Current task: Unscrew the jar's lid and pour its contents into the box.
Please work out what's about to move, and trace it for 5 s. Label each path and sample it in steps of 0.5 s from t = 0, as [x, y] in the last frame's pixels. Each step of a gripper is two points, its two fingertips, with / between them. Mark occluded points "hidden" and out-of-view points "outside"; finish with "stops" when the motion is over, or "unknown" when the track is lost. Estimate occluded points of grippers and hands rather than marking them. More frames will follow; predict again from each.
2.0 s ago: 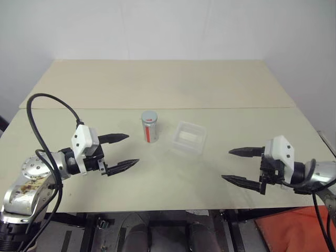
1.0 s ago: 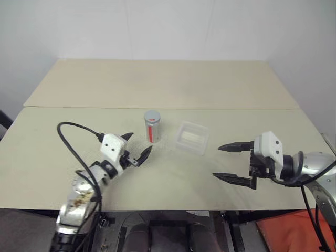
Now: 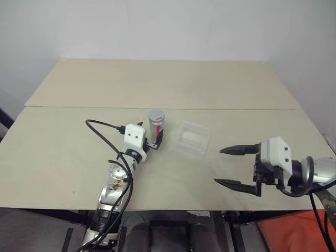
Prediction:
left gripper: [143, 122]/[163, 129] [145, 125]/[166, 130] [145, 126]/[167, 129] [145, 126]/[168, 128] [150, 123]/[172, 126] [154, 120]/[176, 122] [154, 118]/[173, 120] [154, 116]/[170, 118] [157, 117]/[169, 121] [164, 121]/[169, 130] [174, 123]/[173, 137]
right gripper: [219, 152]/[214, 180] [220, 152]/[216, 181] [222, 153]/[218, 181] [224, 151]/[219, 181] [224, 151]/[220, 181] [224, 151]/[220, 181] [223, 152]/[219, 182] [222, 153]/[217, 183] [212, 145]/[206, 174] [189, 125]/[180, 151] [165, 107]/[154, 131]

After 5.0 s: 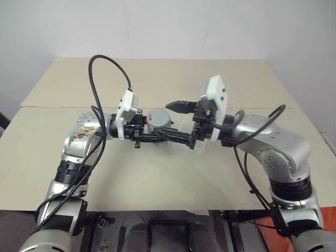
silver jar with red stripe: [160, 134] [162, 134] [163, 136] [163, 140] [164, 152] [160, 150] [162, 141] [163, 134] [161, 134] [155, 136] [156, 137]
grey lid with red arrow: [159, 119] [161, 119] [162, 122] [163, 126] [165, 139] [160, 138] [161, 127] [162, 119] [160, 120] [153, 122] [154, 122]
left gripper: [174, 123]/[173, 137] [176, 123]/[175, 138] [176, 126]/[175, 140] [176, 131]/[175, 145] [178, 146]/[175, 160] [177, 143]/[171, 158] [176, 131]/[173, 146] [175, 122]/[175, 137] [173, 123]/[173, 138] [168, 125]/[169, 140] [169, 126]/[169, 139]
right gripper: [165, 107]/[154, 131] [161, 105]/[147, 126] [161, 105]/[147, 127] [158, 114]/[150, 133] [156, 128]/[158, 153] [153, 128]/[161, 157] [156, 115]/[151, 139] [160, 103]/[144, 123] [161, 105]/[146, 126] [184, 100]/[169, 119] [175, 106]/[163, 130]

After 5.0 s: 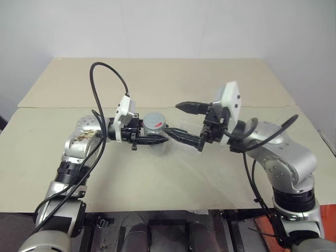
right gripper: [175, 106]/[163, 130] [156, 105]/[143, 127] [161, 105]/[147, 126] [176, 108]/[163, 130] [172, 115]/[163, 141] [156, 106]/[144, 129] [164, 109]/[153, 133] [172, 112]/[161, 138] [157, 107]/[147, 134] [155, 105]/[142, 129] [168, 108]/[156, 131]

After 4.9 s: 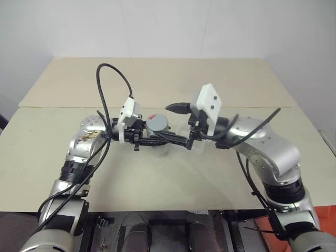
silver jar with red stripe: [159, 138] [158, 137] [160, 137] [160, 137] [160, 137] [160, 137] [156, 134] [152, 130] [152, 125] [178, 93] [193, 103]
grey lid with red arrow: [157, 123] [156, 123] [159, 123] [159, 123] [159, 123] [159, 124] [187, 131] [223, 139] [230, 144] stops
left gripper: [171, 128]/[170, 141] [170, 128]/[170, 141] [172, 127]/[171, 141] [172, 127]/[171, 141] [172, 127]/[172, 141] [172, 128]/[172, 142] [168, 125]/[169, 138] [163, 121]/[165, 134] [160, 116]/[165, 128] [187, 90]/[193, 90] [201, 101]/[206, 104]
right gripper: [165, 108]/[153, 132] [183, 106]/[169, 128] [167, 111]/[155, 133] [160, 110]/[147, 131] [157, 111]/[147, 129] [157, 113]/[147, 130] [185, 122]/[176, 134] [220, 132]/[212, 138] [230, 131]/[216, 143] [223, 129]/[211, 144] [225, 128]/[212, 143]

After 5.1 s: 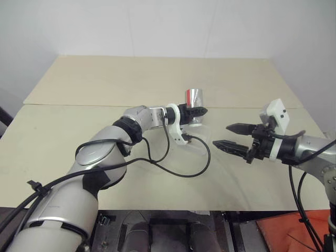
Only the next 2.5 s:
silver jar with red stripe: [195, 107] [179, 89] [161, 108] [155, 121] [154, 124] [152, 125]
left gripper: [203, 106]/[208, 110] [187, 88]/[193, 84] [160, 101]/[171, 105] [153, 111]/[166, 115] [149, 115]/[167, 123] [144, 122]/[161, 134]
right gripper: [226, 128]/[212, 142] [225, 127]/[212, 141] [221, 124]/[208, 139] [218, 122]/[205, 136] [217, 121]/[203, 135] [216, 122]/[202, 137]

